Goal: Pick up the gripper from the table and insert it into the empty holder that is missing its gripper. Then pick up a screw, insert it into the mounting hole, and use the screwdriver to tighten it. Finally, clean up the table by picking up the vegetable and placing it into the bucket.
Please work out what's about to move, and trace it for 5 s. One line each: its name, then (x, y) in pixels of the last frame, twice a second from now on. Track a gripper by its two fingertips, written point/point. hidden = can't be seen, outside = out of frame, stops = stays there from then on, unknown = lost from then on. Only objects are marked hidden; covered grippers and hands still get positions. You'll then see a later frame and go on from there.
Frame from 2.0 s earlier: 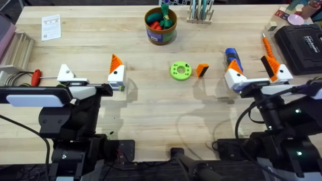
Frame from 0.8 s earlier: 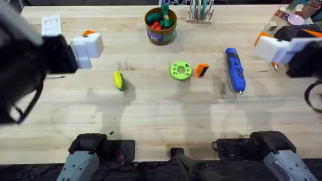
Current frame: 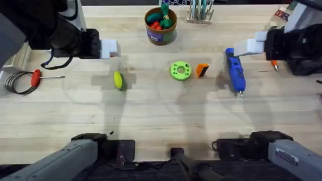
left gripper: (67, 53)/(116, 52) (73, 72)/(122, 69) (94, 84)/(129, 78) (109, 81)/(123, 82) (106, 77)/(120, 80) (78, 60)/(110, 62) (61, 49)/(109, 49) (63, 48)/(117, 46) (62, 52)/(117, 49) (57, 44)/(115, 39) (51, 32)/(113, 26)

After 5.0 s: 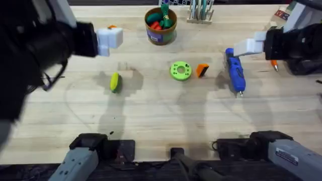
left gripper: (51, 32)/(113, 26) (59, 41)/(118, 37) (71, 49)/(128, 52) (103, 53)/(152, 79) (130, 69)/(165, 102) (134, 72)/(166, 108) (135, 74)/(167, 111) stops
right gripper: (238, 51)/(282, 50) (238, 51)/(282, 50) (238, 51)/(282, 50) (238, 51)/(282, 50) (238, 51)/(282, 50) (238, 51)/(282, 50) (238, 51)/(282, 50) (238, 51)/(282, 50) (238, 51)/(282, 50) (238, 51)/(282, 50) (227, 53)/(265, 51)

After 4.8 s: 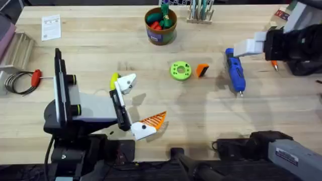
orange gripper finger with black pad: (202, 70) (202, 70) (202, 70) (202, 70) (202, 70) (201, 70) (209, 57) (204, 48) (193, 45) (180, 52) (174, 66)
right gripper: (237, 52)/(281, 50) (212, 54)/(242, 51) (194, 67)/(221, 60) (190, 71)/(214, 64) (192, 70)/(212, 67) (197, 70)/(207, 69) (208, 57)/(215, 58) (201, 49)/(208, 52) (189, 47)/(195, 52) (179, 55)/(183, 60) (175, 69)/(178, 73)

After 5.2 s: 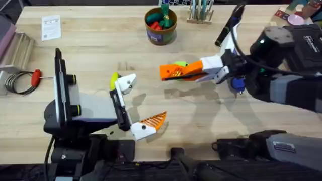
orange gripper finger with black pad: (173, 72) (165, 84) (165, 82) (164, 82) (153, 80) (147, 85) (144, 87) (143, 88) (143, 87) (142, 86) (139, 84)
right gripper: (175, 75)/(179, 79) (169, 86)/(172, 89) (168, 84)/(172, 87) (168, 84)/(171, 87) (158, 81)/(161, 84) (152, 86)/(156, 89) (149, 86)/(152, 90) (148, 87)/(151, 91) (148, 87)/(151, 90) (146, 86)/(150, 89) (143, 84)/(147, 87)

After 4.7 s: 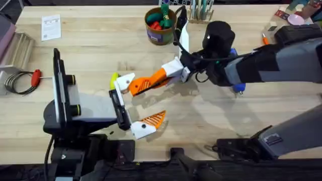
orange gripper finger with black pad: (141, 85) (137, 83) (132, 81) (132, 81) (133, 81) (135, 83) stops
left gripper: (134, 73)/(166, 110) (142, 76)/(166, 109) (150, 78)/(165, 108) (150, 78)/(165, 107) (151, 79)/(165, 107) (153, 82)/(167, 111) stops
right gripper: (146, 85)/(149, 88) (141, 83)/(145, 86) (136, 80)/(140, 84) (135, 81)/(139, 84) (135, 79)/(139, 83) (142, 70)/(151, 77) (168, 63)/(186, 67) (188, 58)/(212, 61) (183, 60)/(203, 66) (178, 62)/(195, 70) (179, 63)/(191, 69)

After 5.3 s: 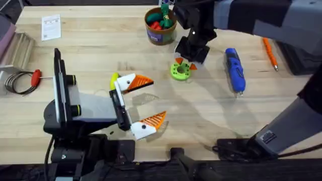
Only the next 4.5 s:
small black screw: (187, 65) (187, 65) (186, 65) (185, 65) (186, 55) (180, 35) (180, 39) hidden hidden hidden
right gripper: (180, 64)/(190, 69) (182, 64)/(188, 68) (183, 65)/(187, 67) (183, 65)/(186, 67) (185, 54)/(187, 55) (179, 33)/(183, 34) (179, 37)/(182, 38) (155, 51)/(159, 53) (138, 65)/(141, 66) (131, 72)/(134, 73)

